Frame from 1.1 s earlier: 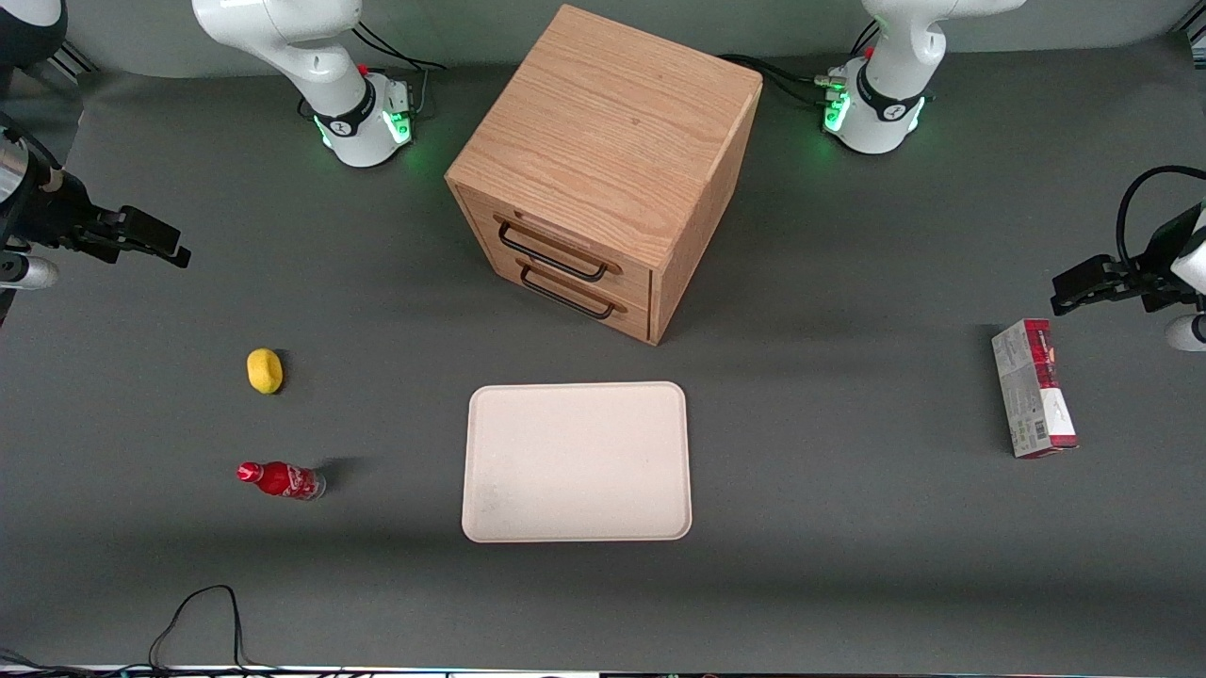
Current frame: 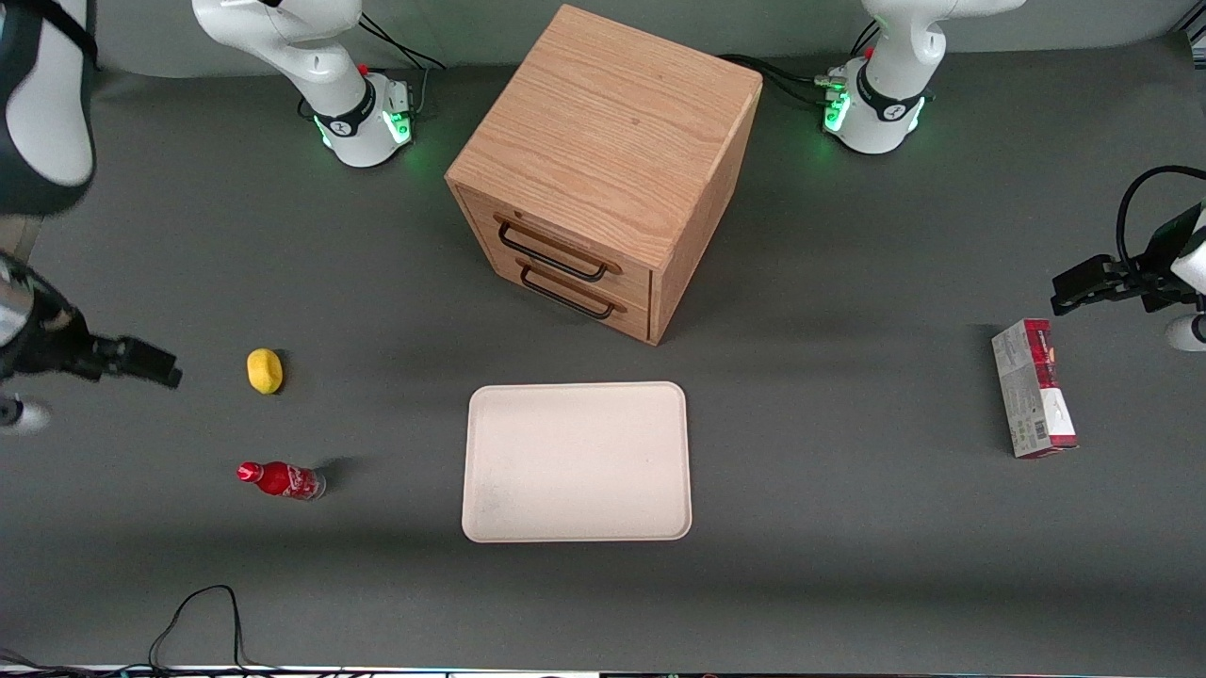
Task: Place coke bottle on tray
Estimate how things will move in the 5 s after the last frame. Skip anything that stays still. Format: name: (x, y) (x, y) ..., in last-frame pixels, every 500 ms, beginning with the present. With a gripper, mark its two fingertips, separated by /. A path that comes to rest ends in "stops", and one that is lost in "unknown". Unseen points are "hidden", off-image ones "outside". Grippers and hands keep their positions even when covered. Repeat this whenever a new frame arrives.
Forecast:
red coke bottle: (284, 480) (284, 480) (284, 480) (285, 480) (288, 478) (265, 470) (235, 448) (320, 447) (399, 462) (455, 491) (481, 499)
gripper: (107, 377)/(178, 384) (167, 469)/(231, 470) (209, 487)/(266, 487) (234, 479)/(287, 479) (253, 478)/(271, 477) (236, 476)/(255, 476) (152, 438)/(175, 439) (282, 437)/(304, 441) (358, 453)/(380, 456) (432, 490)/(452, 492) (453, 495)/(473, 495)

